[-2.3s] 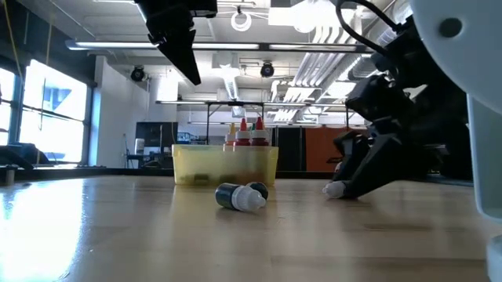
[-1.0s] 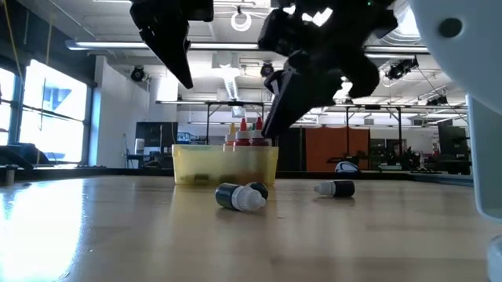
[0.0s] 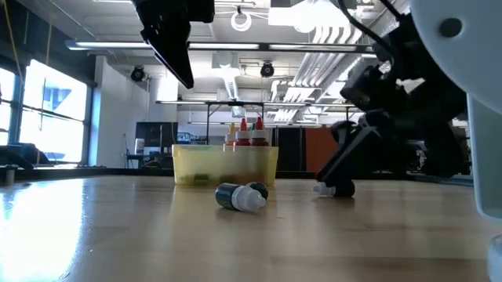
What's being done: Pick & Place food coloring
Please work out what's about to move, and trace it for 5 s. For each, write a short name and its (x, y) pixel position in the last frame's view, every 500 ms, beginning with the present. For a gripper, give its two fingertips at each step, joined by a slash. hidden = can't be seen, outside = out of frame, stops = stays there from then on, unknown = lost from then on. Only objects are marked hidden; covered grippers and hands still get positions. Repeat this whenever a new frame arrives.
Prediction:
small dark dropper bottle with white cap: (335, 189) (335, 189) (335, 188) (337, 188) (365, 187) (367, 187) (366, 187) (361, 188) (315, 146) hidden hidden
robot's left gripper: (191, 88)/(192, 85) (191, 88)/(192, 85) (191, 88)/(191, 85) (191, 88)/(191, 85) (191, 88)/(191, 85) (191, 87)/(192, 86) (189, 86)/(192, 87) (193, 86)/(196, 85) (186, 88)/(188, 88) (186, 79)/(190, 83) (182, 83)/(186, 87)
robot's right gripper: (323, 181)/(315, 177) (315, 220)/(309, 214) (307, 208)/(305, 206) (303, 169)/(301, 168) (328, 199)/(321, 195) (330, 108)/(323, 109) (381, 169)/(365, 165) (368, 210)/(353, 204) (338, 185)/(333, 184) (226, 82)/(228, 82) (213, 125)/(216, 122)

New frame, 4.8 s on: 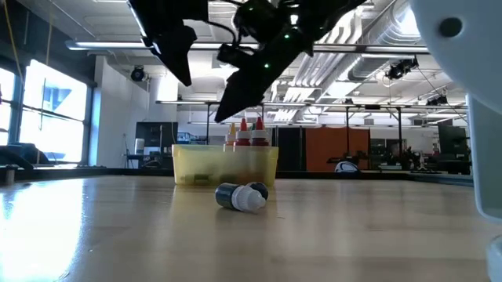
dark teal dropper bottle with white cap: (240, 197) (240, 197) (240, 197) (238, 193) (233, 182) (228, 170) (225, 164) hidden hidden hidden hidden
robot's left gripper: (185, 80)/(190, 84) (180, 88)/(181, 89) (204, 91)/(189, 81) (220, 136)/(203, 128) (238, 201)/(221, 207) (239, 208)/(231, 212) (211, 130)/(209, 133) (204, 130)/(207, 132) (225, 111)/(228, 113) (250, 83)/(240, 76) (268, 158)/(247, 157)
robot's right gripper: (218, 117)/(220, 115) (245, 81)/(246, 76) outside/(322, 2) outside/(345, 9) outside outside outside outside (347, 14)/(341, 26) (332, 35)/(330, 45) (332, 33)/(330, 44)

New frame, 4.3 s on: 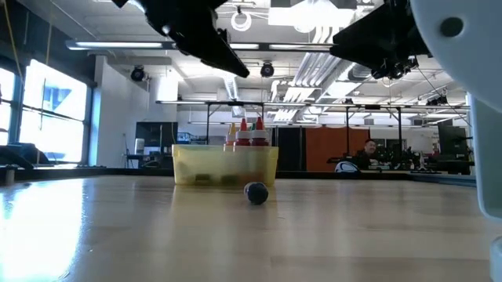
small dark dropper bottle with white cap: (256, 193) (252, 192) (248, 191) (244, 179) (241, 163) hidden hidden hidden (215, 146) hidden hidden
robot's left gripper: (247, 77)/(242, 74) (270, 130)/(254, 128) (266, 198)/(246, 201) (264, 203)/(254, 204) (253, 158)/(249, 159) (226, 111)/(226, 115) (223, 128)/(225, 129) (237, 115)/(244, 114) (267, 55)/(274, 49) (221, 47)/(225, 43) (189, 62)/(193, 54)

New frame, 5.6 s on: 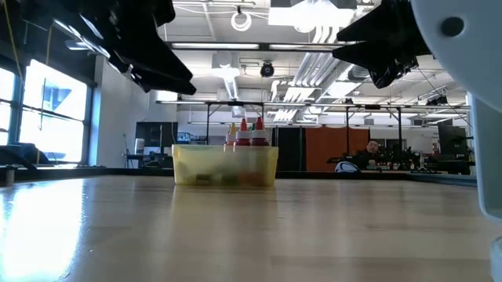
robot's left gripper: (195, 90)/(192, 78) (198, 81)/(192, 65) (198, 82)/(192, 66) (197, 86)/(193, 73) (199, 76)/(204, 71) (209, 88)/(216, 75) (213, 83)/(221, 69) (217, 76)/(225, 59) (183, 34)/(178, 12) (135, 44)/(121, 26) (131, 53)/(115, 38)
robot's right gripper: (336, 36)/(332, 50) (366, 31)/(353, 50) (361, 36)/(351, 53) (367, 55)/(354, 66) (349, 85)/(352, 81) (355, 47)/(357, 48) (362, 60)/(364, 63) (366, 48)/(363, 54) (394, 31)/(386, 40) (418, 13)/(406, 23) (409, 45)/(398, 53)

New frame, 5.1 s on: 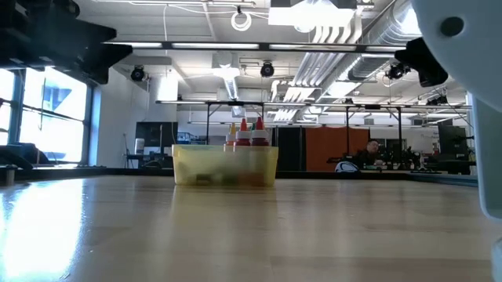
robot's left gripper: (133, 54)/(117, 40) (123, 88)/(103, 78) stops

